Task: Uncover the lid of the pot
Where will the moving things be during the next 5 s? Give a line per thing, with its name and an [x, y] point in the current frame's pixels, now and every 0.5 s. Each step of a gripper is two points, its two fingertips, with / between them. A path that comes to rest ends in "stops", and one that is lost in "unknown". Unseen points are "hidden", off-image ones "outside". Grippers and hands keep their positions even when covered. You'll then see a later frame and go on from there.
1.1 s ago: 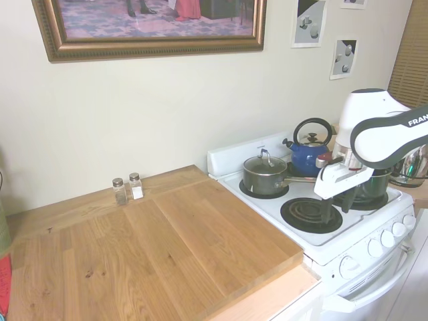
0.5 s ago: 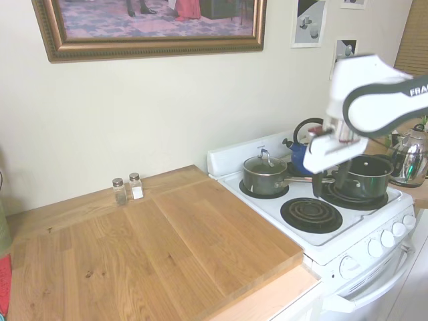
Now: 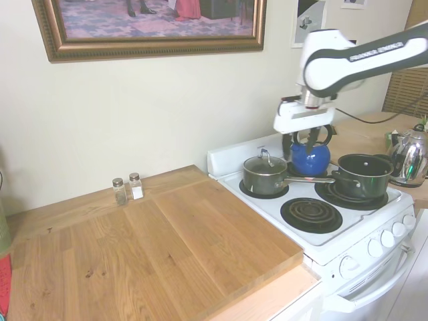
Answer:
glass pot lid: [265, 164] [265, 164] [265, 164] [265, 164] [265, 164] [265, 163] [259, 163] [246, 161] [235, 171] [226, 190] [217, 210]
robot gripper: [286, 159]/[308, 153] [272, 157]/[293, 152] [257, 154]/[278, 152] [257, 158]/[275, 156] [261, 157]/[272, 156] [264, 158]/[269, 157] [259, 157]/[262, 156] [244, 152]/[248, 151] [233, 161]/[238, 160] [226, 181]/[230, 179] [218, 201]/[223, 199]

